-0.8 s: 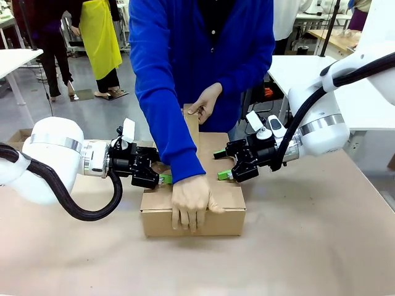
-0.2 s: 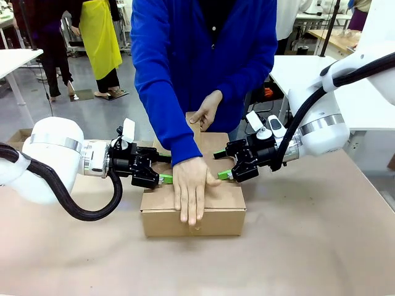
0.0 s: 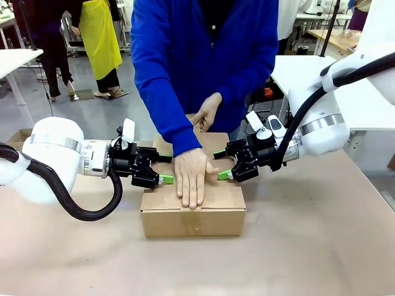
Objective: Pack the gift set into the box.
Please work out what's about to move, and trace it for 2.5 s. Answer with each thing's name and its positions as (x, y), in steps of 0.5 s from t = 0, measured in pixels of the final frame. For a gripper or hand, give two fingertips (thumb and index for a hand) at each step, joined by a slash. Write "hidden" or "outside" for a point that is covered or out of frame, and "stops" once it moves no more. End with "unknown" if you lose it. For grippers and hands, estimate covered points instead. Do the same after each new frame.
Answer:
hand on the left: (218, 170)/(199, 204) (214, 134)/(201, 162) (210, 132)/(199, 146) (204, 129)/(197, 134) (188, 129)/(184, 136) (154, 139)/(149, 147)
hand on the right: (191, 123)/(199, 126) (196, 124)/(202, 129) (205, 122)/(212, 126) (214, 123)/(221, 126) (222, 131)/(228, 135) (225, 134)/(231, 142)
robot's left gripper: (173, 180)/(172, 160) (173, 181)/(172, 160) (173, 181)/(172, 160) (173, 181)/(172, 160) (166, 169)/(166, 149) (102, 147)/(103, 127)
robot's right gripper: (215, 158)/(218, 176) (215, 158)/(218, 176) (215, 158)/(218, 176) (215, 158)/(218, 176) (218, 151)/(221, 169) (282, 124)/(280, 143)

